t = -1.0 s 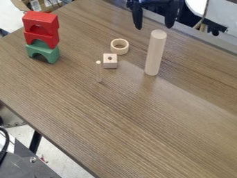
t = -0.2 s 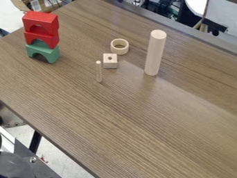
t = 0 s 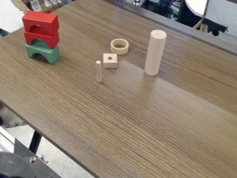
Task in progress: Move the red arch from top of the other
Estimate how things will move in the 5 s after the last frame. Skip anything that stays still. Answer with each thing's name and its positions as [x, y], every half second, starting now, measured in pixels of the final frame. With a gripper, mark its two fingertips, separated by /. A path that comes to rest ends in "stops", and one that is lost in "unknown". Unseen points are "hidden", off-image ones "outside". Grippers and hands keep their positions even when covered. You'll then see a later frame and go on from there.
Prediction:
red arch block: [41, 23] [41, 23] [41, 23] [41, 23] [41, 23] [41, 23] [41, 23] [40, 22] hidden [68, 2] [89, 9]
black robot gripper: outside outside outside [35, 10]/[51, 0] [33, 12]/[49, 0] [30, 16]/[46, 3] [33, 30]/[48, 16] [33, 28]/[44, 17] outside [62, 9]/[74, 1] [81, 16]/[95, 5]

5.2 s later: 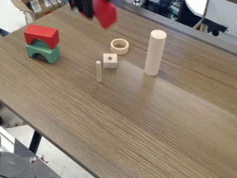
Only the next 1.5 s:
red arch block: [98, 11] [123, 62] [132, 84] [136, 99]
black robot gripper: [89, 18]/[104, 6] [112, 68]/[132, 57] [119, 92]/[142, 81] [122, 109]/[148, 99]

